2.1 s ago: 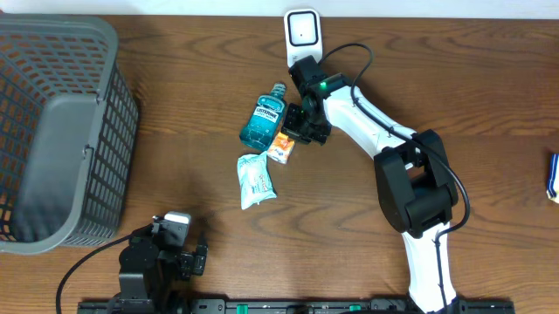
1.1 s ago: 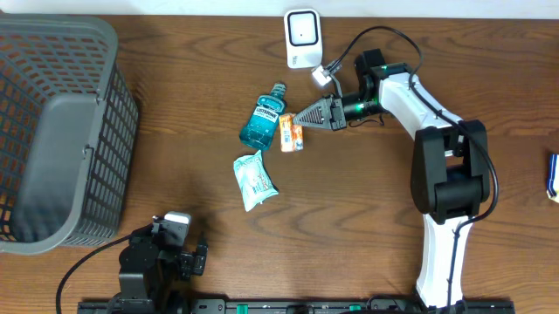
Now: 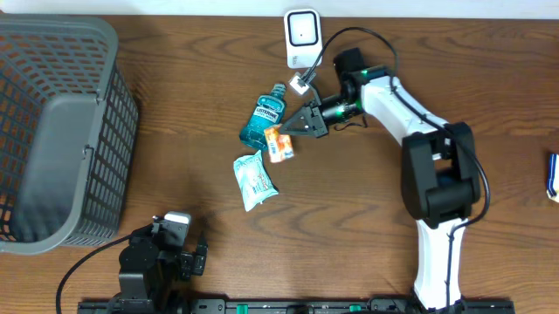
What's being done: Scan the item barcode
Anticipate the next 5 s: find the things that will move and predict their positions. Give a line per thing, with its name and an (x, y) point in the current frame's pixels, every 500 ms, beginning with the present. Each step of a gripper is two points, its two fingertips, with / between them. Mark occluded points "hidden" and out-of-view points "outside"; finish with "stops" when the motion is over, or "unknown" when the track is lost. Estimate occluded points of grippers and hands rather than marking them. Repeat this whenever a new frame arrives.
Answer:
small orange and white packet: (279, 143) (314, 113) (316, 81) (317, 49) (318, 17) (310, 24) (318, 25) (335, 25) hidden (549, 145) (547, 132)
robot's right gripper: (282, 130)/(282, 130) (316, 97)/(316, 97) (332, 44)/(332, 44) (323, 7)/(323, 7) (308, 18)/(308, 18) (297, 25)/(297, 25) (302, 32)/(302, 32) (374, 8)/(374, 8) (525, 66)/(525, 66) (557, 121)/outside (441, 59)/(465, 82)

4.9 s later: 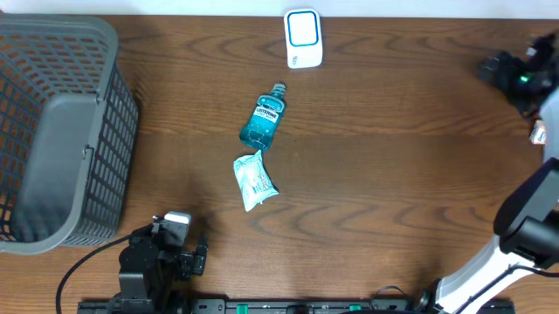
teal Listerine mouthwash bottle: (264, 120) (264, 120) (264, 120) (264, 120) (272, 125) (279, 128) (281, 132) (280, 151) (279, 162) stops
pale mint wipes pack: (254, 181) (254, 181) (254, 181) (254, 181) (254, 181) (254, 181) (254, 181) (250, 189) (247, 195) stops
robot's right gripper: (471, 62)/(499, 84) (314, 71)/(345, 86) (251, 64)/(291, 73) (226, 99)/(261, 97) (231, 100)/(262, 97) (235, 105)/(273, 111) (253, 101)/(281, 108) (281, 126)/(286, 127) (266, 125)/(300, 127) (281, 161)/(311, 130) (284, 182)/(298, 145)

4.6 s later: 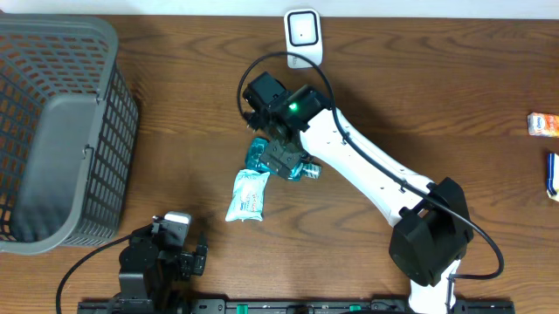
teal Listerine mouthwash bottle: (279, 161) (279, 161) (279, 161) (282, 164) (289, 171) (298, 182) (304, 185) (334, 187) (368, 195) (372, 196) (372, 196)
robot's right gripper: (278, 168)/(302, 132) (284, 181)/(298, 146) (284, 189)/(297, 157) (285, 180)/(294, 159) (292, 189)/(305, 172) (295, 196)/(312, 182) (293, 184)/(314, 174) (310, 169)/(331, 163) (310, 167)/(345, 156) (371, 145)/(430, 148) (359, 197)/(396, 214)

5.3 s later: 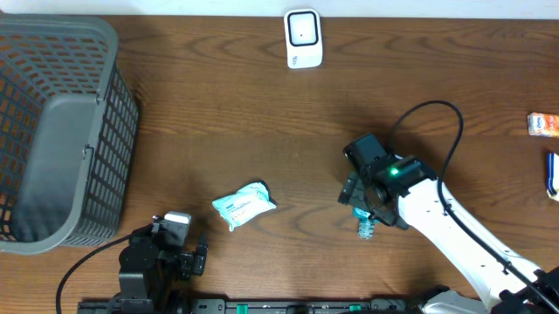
teal Listerine mouthwash bottle: (372, 196) (371, 197) (365, 194) (342, 185) (319, 176) (313, 171) (320, 182) (316, 198) (312, 203) stops
robot's right gripper: (351, 196)/(392, 214) (347, 206)/(389, 218) (350, 210)/(375, 216) (312, 191)/(336, 198) (306, 169)/(325, 183) (311, 162)/(328, 177) (329, 176)/(351, 185) (357, 168)/(371, 169) (341, 155)/(383, 169) (335, 157)/(362, 186) (311, 174)/(334, 199)

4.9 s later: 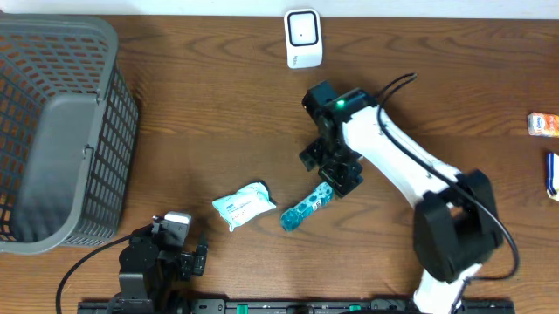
teal Listerine mouthwash bottle: (312, 203) (312, 203) (310, 205) (310, 203) (317, 189) (327, 187) (332, 173) (330, 143) (328, 92) (322, 41) (306, 25)
robot's right gripper: (312, 172)/(335, 197) (313, 189)/(331, 206) (318, 200)/(325, 207) (318, 200)/(327, 206) (306, 174)/(317, 178) (308, 178)/(312, 174) (305, 165)/(311, 159) (317, 131)/(329, 125) (307, 70)/(319, 62) (307, 15)/(316, 9) (289, 19)/(294, 12)

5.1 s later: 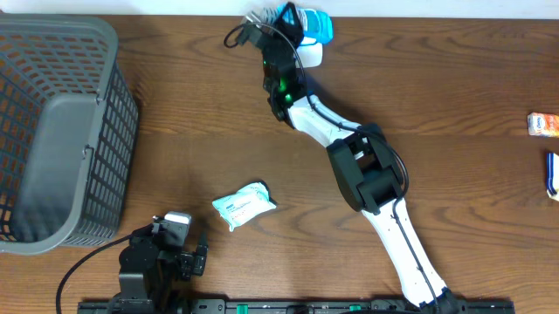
teal Listerine mouthwash bottle: (302, 24) (321, 12) (387, 47) (453, 81) (519, 115) (517, 127) (515, 139) (514, 147) stops
robot's right gripper: (286, 14)/(291, 7) outside (490, 34)/(498, 32) (532, 100)/(539, 98) (537, 90)/(557, 95) (554, 78)/outside (488, 47)/(508, 63) outside (298, 45)/outside (247, 177)/(268, 153) (242, 191)/(265, 171)

